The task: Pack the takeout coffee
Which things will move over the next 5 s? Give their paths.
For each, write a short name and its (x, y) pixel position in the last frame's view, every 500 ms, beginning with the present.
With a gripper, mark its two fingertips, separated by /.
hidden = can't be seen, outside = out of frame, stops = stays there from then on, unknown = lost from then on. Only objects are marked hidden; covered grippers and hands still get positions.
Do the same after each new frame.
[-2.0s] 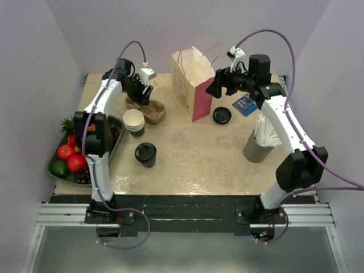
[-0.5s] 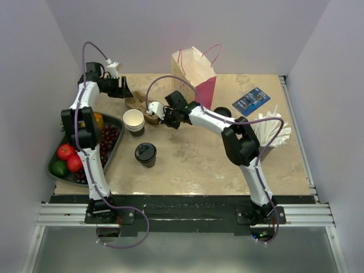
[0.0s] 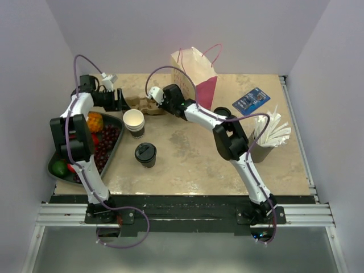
stack of brown pulp cup carriers: (146, 105) (138, 104) (138, 105) (138, 105) (138, 105) (135, 100) (130, 93) (129, 90) (122, 91) (132, 95) (137, 93)
single brown pulp cup carrier: (146, 104) (138, 102) (138, 104) (138, 104) (138, 103) (135, 99) (130, 92) (129, 89) (122, 90) (132, 94) (136, 93)
robot's left gripper: (123, 110)/(132, 109) (120, 90)/(130, 94) (129, 91)/(135, 101) (135, 96)/(137, 107) (139, 99)/(139, 107) (136, 96)/(138, 101) (128, 87)/(133, 90) (130, 87)/(135, 90) (124, 85)/(129, 87) (129, 95)/(133, 95) (133, 92)/(137, 93)
robot's right gripper: (168, 108)/(170, 104) (163, 103)/(167, 96) (156, 109)/(161, 99) (170, 117)/(174, 106) (174, 121)/(178, 110) (175, 122)/(179, 111) (175, 122)/(179, 111) (175, 122)/(179, 111) (175, 122)/(179, 111) (157, 106)/(167, 98) (141, 100)/(152, 97)

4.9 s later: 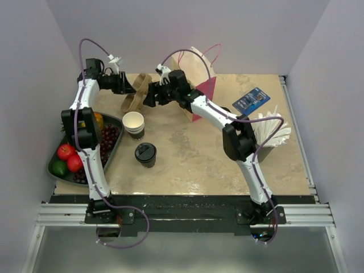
stack of brown pulp cup carriers: (136, 93) (137, 94) (137, 94) (137, 95) (137, 95) (136, 97) (135, 99) (134, 101) stops
robot's left gripper: (133, 91)/(136, 91) (134, 93)/(137, 93) (135, 93)/(138, 93) (135, 94)/(138, 94) (135, 94)/(138, 94) (135, 90)/(137, 90) (131, 92)/(134, 92) (132, 97)/(135, 97) (135, 96)/(138, 96) (133, 94)/(138, 95) (111, 78)/(118, 78)
robot's right gripper: (144, 103)/(155, 99) (140, 92)/(152, 91) (142, 93)/(154, 93) (141, 92)/(154, 92) (143, 92)/(155, 93) (150, 98)/(162, 99) (147, 100)/(158, 100) (140, 97)/(153, 95) (134, 92)/(145, 89) (142, 90)/(142, 90) (138, 89)/(139, 89)

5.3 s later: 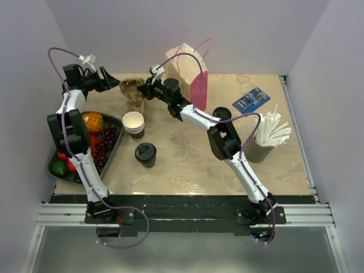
stack of brown pulp cup carriers: (135, 101) (135, 101) (135, 101) (131, 98) (125, 98) (121, 98) (121, 98) (121, 101) (123, 99) (127, 96) (136, 87)
single brown pulp cup carrier: (133, 89) (132, 89) (131, 89) (126, 87) (122, 86) (118, 84) (120, 75) (129, 24) (145, 63) (159, 94) (160, 96)
robot's left gripper: (114, 84)/(122, 82) (125, 88)/(131, 86) (128, 88)/(130, 87) (120, 84)/(123, 83) (117, 80)/(119, 79) (117, 80)/(119, 80) (120, 80)/(122, 80) (117, 84)/(119, 84) (114, 84)/(115, 84) (113, 80)/(114, 80) (122, 71)/(123, 71)
robot's right gripper: (137, 88)/(137, 87) (137, 87)/(138, 87) (133, 89)/(134, 89) (124, 88)/(124, 88) (121, 80)/(122, 80) (123, 80)/(123, 80) (126, 71)/(126, 71) (138, 26)/(139, 26) (137, 69)/(146, 64) (136, 83)/(143, 74) (148, 80)/(155, 71)

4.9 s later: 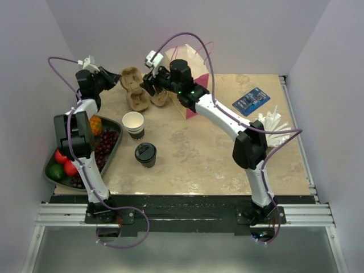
stack of brown pulp cup carriers: (134, 89) (137, 84) (131, 87) (132, 87) (132, 87) (132, 85) (129, 66) (147, 87) (166, 111) (183, 130) (199, 150)
robot's left gripper: (119, 76)/(120, 75) (119, 52)/(121, 51) (118, 71)/(134, 67) (122, 88)/(132, 85) (122, 92)/(131, 88) (124, 93)/(128, 92) (110, 66)/(114, 65) (125, 79)/(128, 80) (174, 116)/(176, 118) (193, 141)/(196, 143) (191, 133)/(200, 140)
robot's right gripper: (141, 84)/(148, 75) (160, 66)/(169, 56) (167, 82)/(176, 72) (175, 84)/(185, 75) (175, 87)/(185, 78) (176, 87)/(185, 79) (182, 81)/(192, 71) (211, 74)/(224, 65) (237, 87)/(252, 78) (226, 130)/(231, 115) (203, 161)/(198, 149)

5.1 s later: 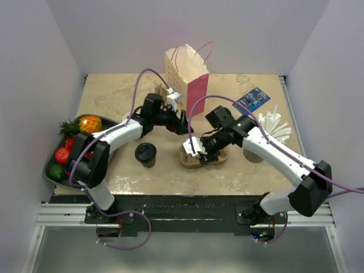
robot's left gripper: (184, 125)/(193, 130) (165, 102)/(175, 106) (160, 99)/(170, 103) (159, 98)/(169, 101) (157, 97)/(168, 101) (157, 97)/(167, 100) (156, 103)/(167, 106) (160, 120)/(169, 136) (177, 152)/(176, 169) (183, 155)/(181, 171) (184, 154)/(182, 170)
robot's right gripper: (200, 163)/(195, 153) (196, 167)/(192, 160) (196, 167)/(193, 162) (196, 166)/(193, 160) (196, 167)/(193, 160) (195, 165)/(193, 161) (192, 164)/(191, 162) (193, 161)/(193, 159) (191, 158)/(191, 155) stops

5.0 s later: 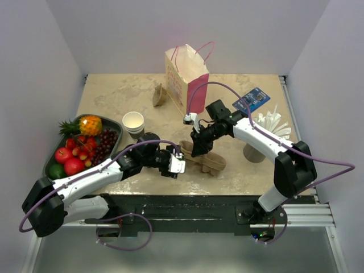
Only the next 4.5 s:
stack of brown pulp cup carriers: (202, 158) (203, 157) (203, 155) (198, 146) (187, 150) (186, 152) (185, 151) (185, 150) (186, 147) (187, 144)
robot's left gripper: (184, 154)/(182, 170) (185, 153)/(183, 169) (185, 154)/(184, 169) (182, 161)/(180, 176) (182, 158)/(181, 175) (181, 150)/(181, 169) (177, 148)/(178, 166) (176, 147)/(178, 164) (177, 148)/(178, 162) (177, 152)/(178, 166)
robot's right gripper: (192, 156)/(192, 153) (192, 156)/(192, 153) (192, 152)/(192, 150) (189, 143)/(190, 141) (189, 135)/(190, 135) (192, 146)/(194, 142) (194, 150)/(195, 146) (194, 149)/(195, 147) (195, 146)/(195, 145) (196, 141)/(197, 138)

